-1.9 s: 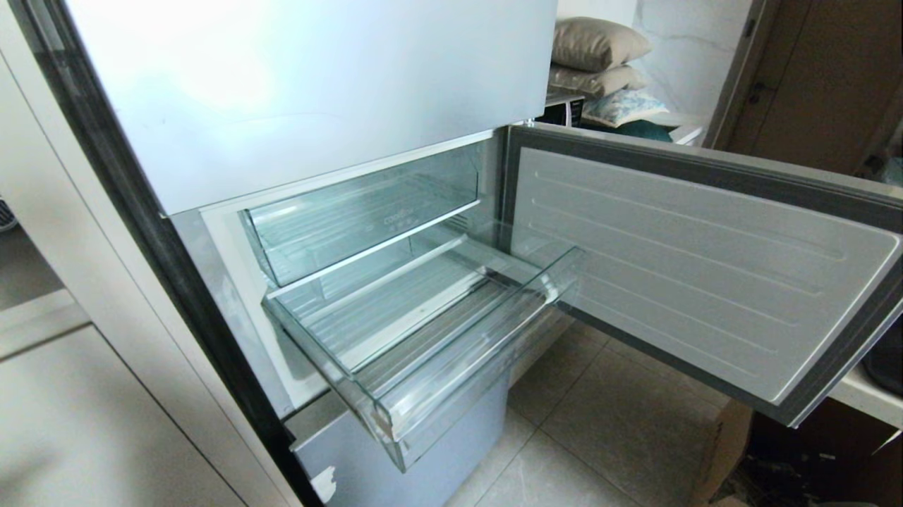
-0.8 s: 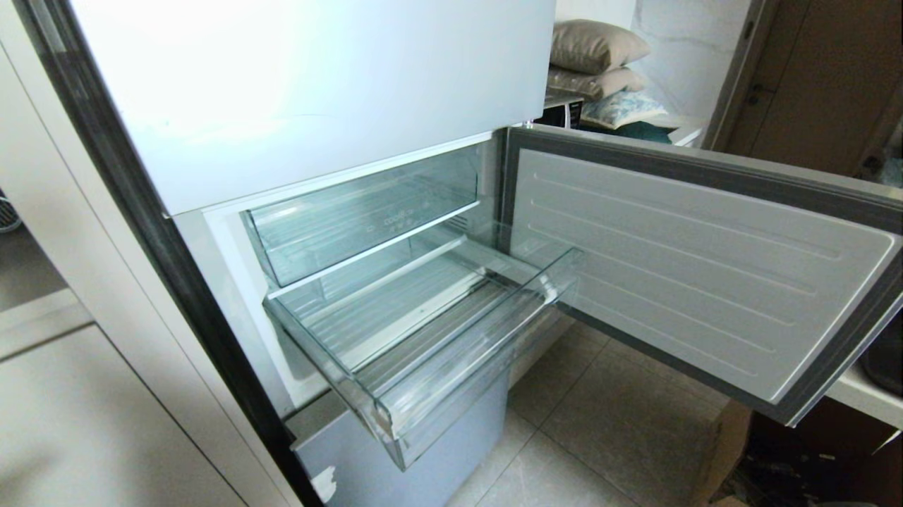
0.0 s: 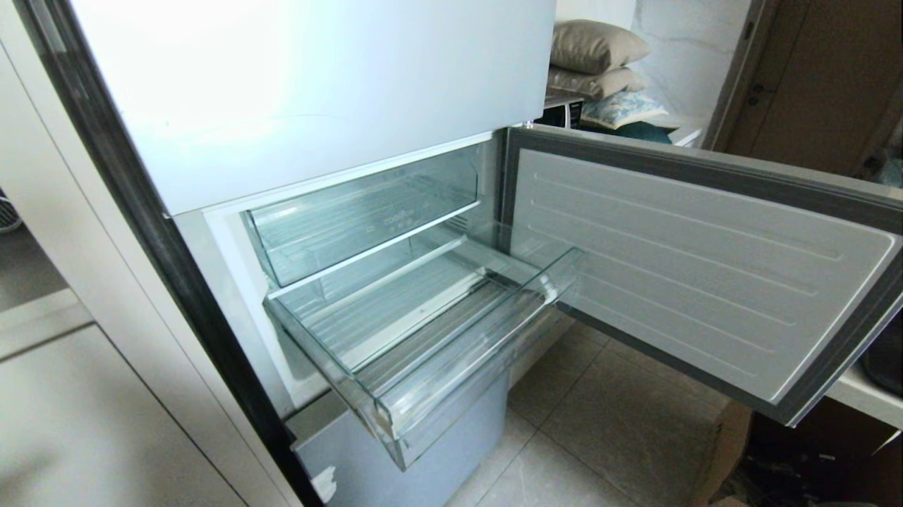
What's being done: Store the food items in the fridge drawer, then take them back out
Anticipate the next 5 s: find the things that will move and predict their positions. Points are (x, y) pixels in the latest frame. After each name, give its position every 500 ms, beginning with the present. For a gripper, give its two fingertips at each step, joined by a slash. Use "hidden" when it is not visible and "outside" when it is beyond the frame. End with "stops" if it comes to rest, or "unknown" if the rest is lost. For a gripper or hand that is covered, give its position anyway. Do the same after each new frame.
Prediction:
clear plastic fridge drawer with white tape: (425, 335) (432, 335) (539, 331) (654, 354) (677, 359) (676, 358) (665, 345) (643, 316) (627, 297) stops
silver fridge door: (691, 261) (697, 262) (785, 282) (833, 288) (842, 289) stops
robot's right gripper: outside outside outside outside outside (813, 493)/(815, 492) (721, 421)/(723, 421) (671, 326)/(672, 327) (679, 347)/(681, 348) (641, 330)/(642, 330) (612, 314)/(613, 315)

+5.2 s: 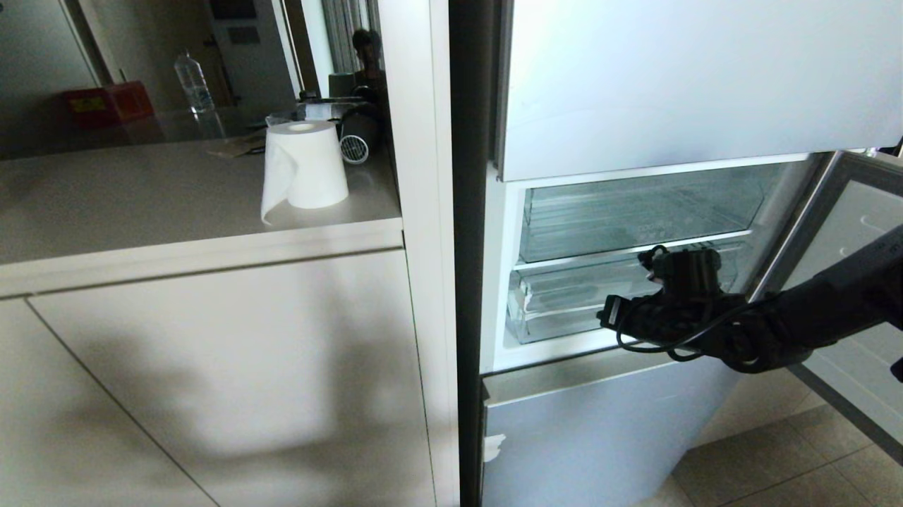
clear plastic fridge drawer with white tape: (622, 292) (620, 289) (619, 289) (619, 289) (619, 289) (619, 289) (542, 281) (426, 285) (360, 289) stops
silver fridge door: (842, 289) (842, 289) (842, 289) (842, 289) (842, 289) (842, 289) (800, 284) (724, 268) (677, 256) stops
robot's right gripper: (612, 312)/(613, 313) (615, 298)/(616, 298) (627, 305)/(628, 305) (781, 328)/(783, 328) outside outside outside outside outside outside outside

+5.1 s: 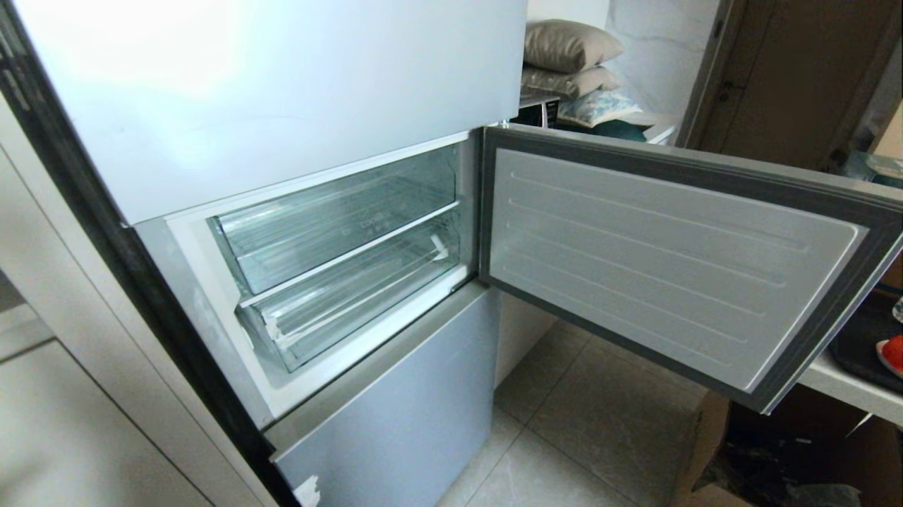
silver fridge door: (673, 255) (673, 255) (673, 255) (673, 257) (670, 270) (666, 288) (662, 306) (639, 314) (586, 315) (461, 302) (352, 290)
robot's right gripper: outside outside outside (888, 248)/(888, 250) (882, 259)/(882, 260) outside outside (744, 278)/(745, 279) (606, 248)/(607, 249) (491, 244)/(492, 245) (573, 247)/(573, 247)

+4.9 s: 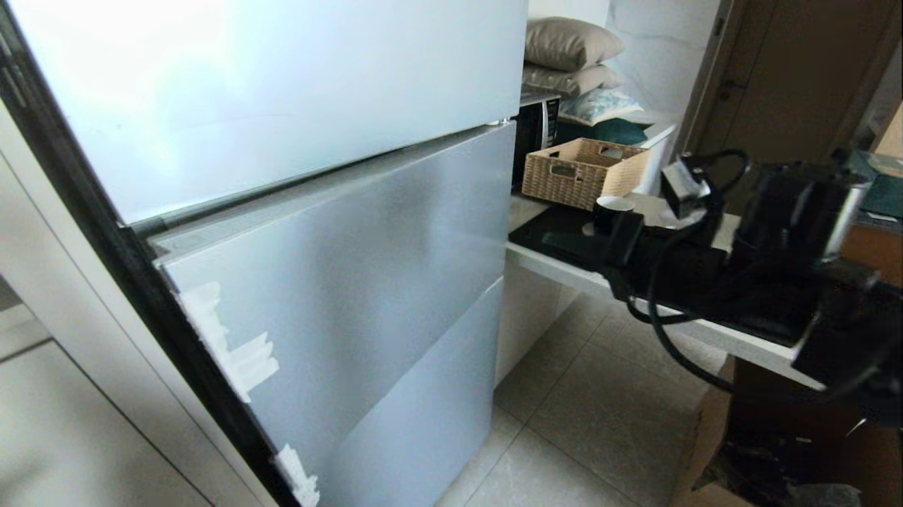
silver fridge door: (353, 292) (349, 284) (346, 276) stops
robot's left gripper: outside outside outside outside outside outside outside (38, 336)/(41, 334) (121, 280)/(123, 278) (162, 259)/(163, 257) (202, 265)/(204, 262)
robot's right gripper: (553, 240)/(553, 240) (787, 320)/(789, 319) outside outside stops

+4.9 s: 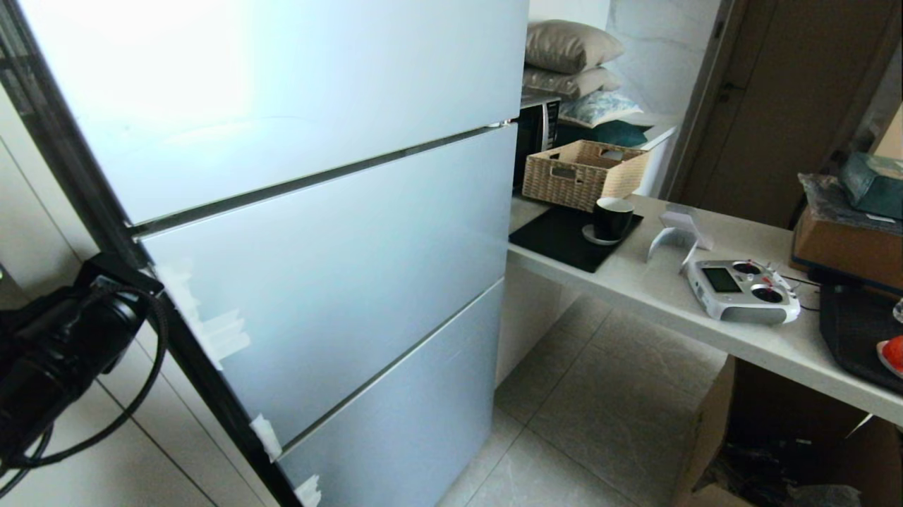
clear plastic fridge drawer with white tape: hidden hidden hidden hidden hidden (356, 290) (356, 290) (356, 290) (356, 290) (390, 285) (487, 280)
silver fridge door: (346, 275) (353, 281) (357, 290) (440, 302) (522, 314) (589, 314) (623, 289) (657, 264) (672, 256) (703, 270) (771, 287)
robot's left gripper: (192, 263)/(193, 261) (221, 268)/(223, 266) (228, 294)/(230, 292) (253, 328)/(254, 326) (191, 434)/(191, 434) (35, 436)/(38, 435) outside outside outside stops

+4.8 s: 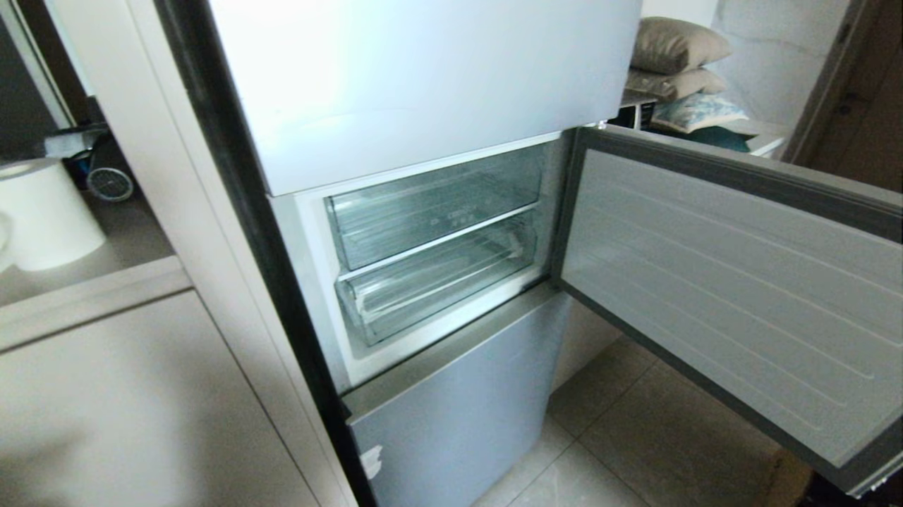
clear plastic fridge drawer with white tape: (435, 277) (565, 283) (702, 304) (732, 311) (745, 314) stops
silver fridge door: (745, 283) (811, 294) (875, 350) (887, 368) (891, 377) (893, 382) hidden hidden hidden hidden hidden
robot's right gripper: outside outside outside outside (836, 452)/(855, 443) (707, 397)/(749, 388) (666, 330)/(718, 321) (626, 327)/(683, 317) (625, 324)/(683, 316) (624, 314)/(682, 311) (629, 306)/(673, 304)

